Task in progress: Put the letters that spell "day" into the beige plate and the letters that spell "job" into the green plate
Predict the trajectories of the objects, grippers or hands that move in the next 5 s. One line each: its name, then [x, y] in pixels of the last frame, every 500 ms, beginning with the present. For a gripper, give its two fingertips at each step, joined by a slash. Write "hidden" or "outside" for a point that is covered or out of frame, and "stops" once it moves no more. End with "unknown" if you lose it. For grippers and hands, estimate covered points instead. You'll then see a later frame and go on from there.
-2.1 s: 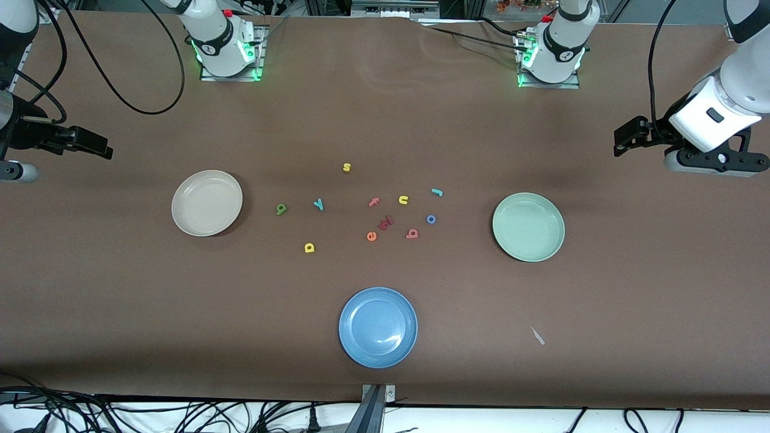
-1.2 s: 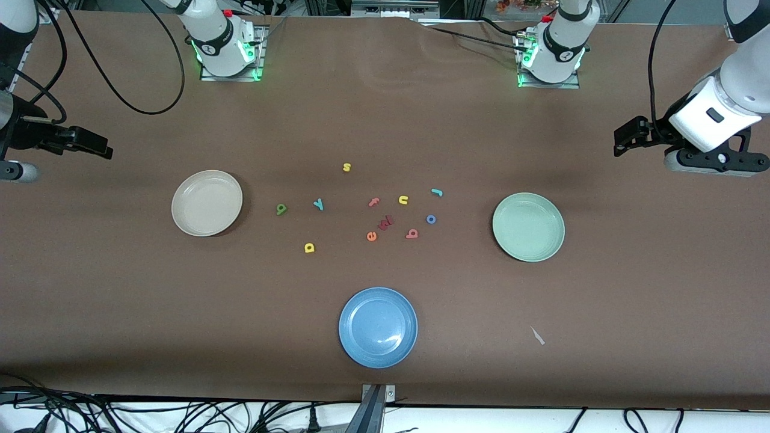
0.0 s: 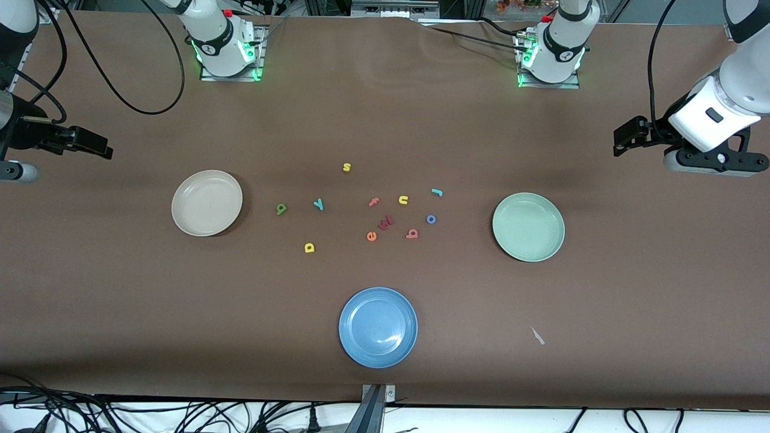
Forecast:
robot's left gripper: [613, 154]/[660, 157] [613, 153]/[660, 157] [612, 150]/[659, 153] [610, 150]/[656, 153] [610, 150]/[656, 153] [610, 150]/[656, 153] [610, 150]/[655, 153] [605, 151]/[651, 154] [578, 152]/[622, 158] [518, 169]/[559, 179] [459, 198]/[495, 202]
robot's right gripper: [65, 151]/[109, 155] [65, 151]/[109, 155] [65, 151]/[109, 155] [66, 150]/[110, 154] [62, 149]/[106, 153] [62, 149]/[106, 153] [63, 149]/[107, 153] [63, 149]/[107, 153] [63, 148]/[107, 152] [71, 150]/[114, 154] [125, 164]/[163, 177]

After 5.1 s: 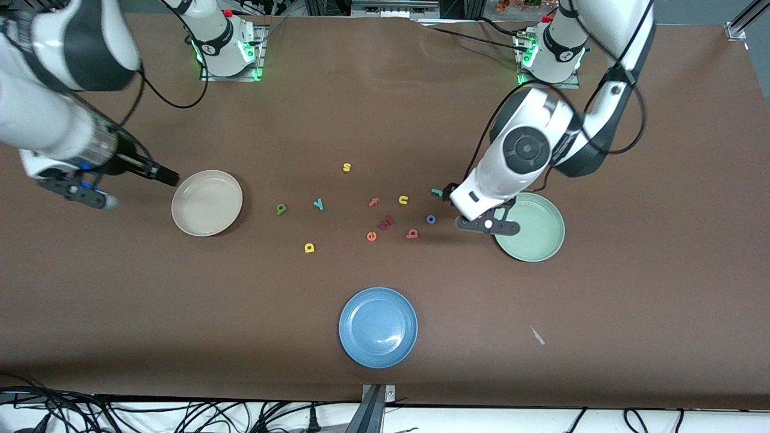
green letter d: [282, 209] [282, 209] hidden hidden hidden hidden hidden hidden hidden hidden [212, 193]
robot's left gripper: [453, 202]/[489, 207] [422, 214]/[452, 217] [422, 215]/[439, 217] [423, 215]/[440, 217] [424, 216]/[440, 218] [423, 216]/[437, 218] [427, 218]/[435, 219] [451, 217]/[460, 218] [494, 217]/[503, 217] [526, 221]/[535, 222] [525, 218]/[534, 219]
robot's right gripper: [140, 167]/[176, 182] [223, 182]/[250, 202] [250, 189]/[271, 210] [264, 191]/[283, 212] [273, 195]/[289, 217] [278, 200]/[289, 215] [281, 207]/[286, 213] [278, 207]/[283, 213] [226, 202]/[233, 206] [204, 190]/[212, 192] [198, 185]/[221, 191]

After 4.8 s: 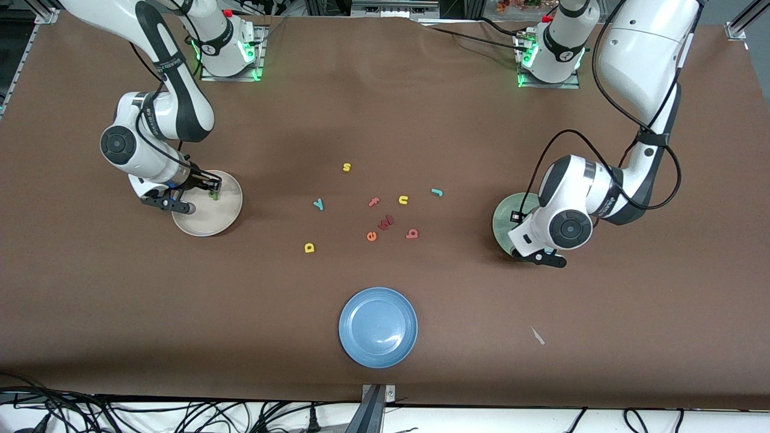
robot's left gripper: [526, 218]/[535, 219] [527, 218]/[536, 220] [522, 218]/[534, 220] [507, 219]/[539, 221] [470, 210]/[501, 200] [430, 205]/[455, 183] [422, 203]/[440, 179] [424, 196]/[436, 178] [429, 196]/[436, 183] [431, 193]/[432, 191] [436, 192]/[437, 190]
robot's right gripper: [204, 187]/[216, 190] [203, 185]/[231, 195] [248, 186]/[275, 200] [273, 190]/[302, 194] [290, 190]/[320, 185] [297, 201]/[326, 191] [304, 206]/[327, 198] [308, 209]/[326, 202] [314, 208]/[321, 205] [296, 220]/[305, 220] [242, 217]/[251, 218]

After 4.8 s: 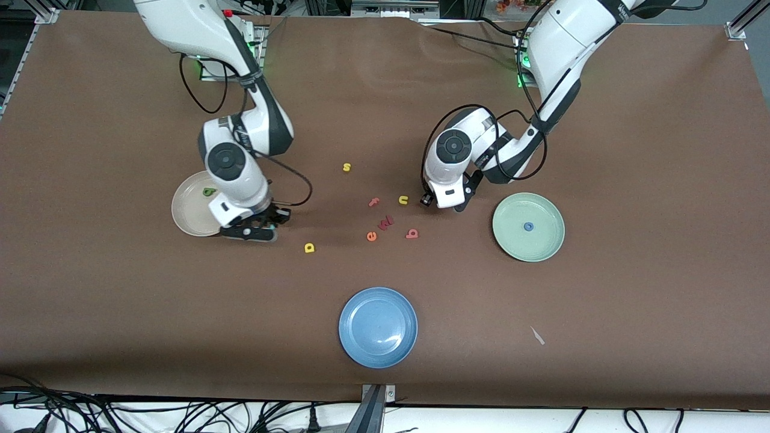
robot's left gripper: [431, 193]/[432, 191] [447, 196]/[449, 194] [480, 200]/[482, 198] [518, 208]/[520, 207] [528, 207]/[530, 207] [527, 201]/[530, 200] [518, 207]/[539, 202] [493, 214]/[526, 209] [472, 218]/[506, 212] [442, 225]/[472, 210] [419, 234]/[439, 209]
robot's right gripper: [267, 224]/[276, 225] [217, 203]/[226, 204] [205, 194]/[214, 194] [204, 198]/[230, 195] [237, 217]/[270, 208] [267, 229]/[298, 222] [284, 237]/[315, 235] [292, 244]/[322, 244] [298, 247]/[322, 247] [301, 249]/[319, 248] [305, 250]/[314, 249]

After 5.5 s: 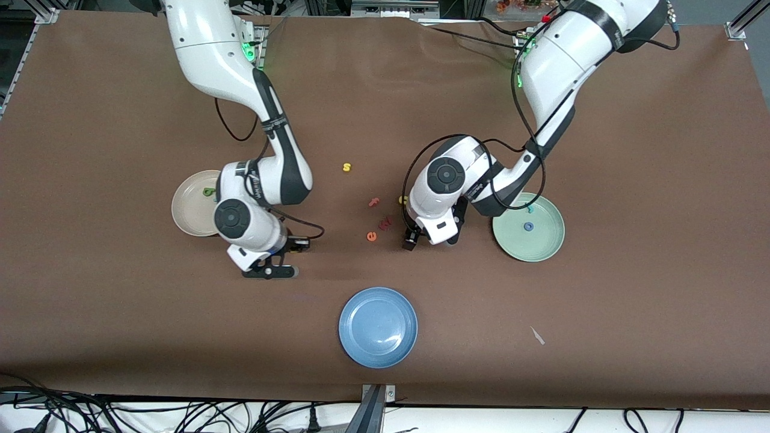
robot's left gripper: [407, 242]/[415, 214] [407, 243]/[410, 221] [411, 244]/[413, 225] [409, 241]/[411, 227] [411, 239]/[412, 232] [439, 238]/[442, 230] [468, 234]/[474, 227] [498, 228]/[505, 222] [517, 222]/[525, 219] [509, 224]/[517, 221] [507, 226]/[519, 221]
robot's right gripper: [289, 249]/[298, 249] [242, 228]/[252, 228] [211, 209]/[221, 208] [198, 209]/[228, 207] [203, 215]/[235, 214] [204, 212]/[236, 211] [183, 194]/[217, 189] [110, 145]/[153, 137] [63, 140]/[111, 142] stops

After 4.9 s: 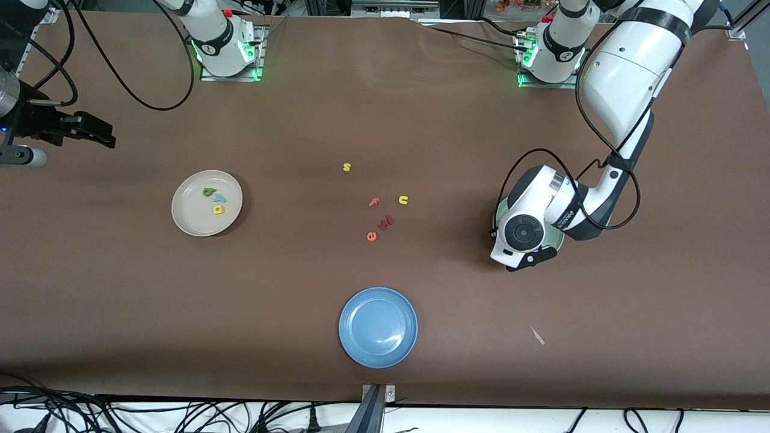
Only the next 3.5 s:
robot's left gripper: [508, 225]/[518, 221] [500, 230]/[530, 219] [523, 228]/[560, 220] [540, 208]/[583, 206] [564, 197]/[608, 202] [600, 172]/[646, 178] [600, 163]/[645, 168] [612, 162]/[658, 165]

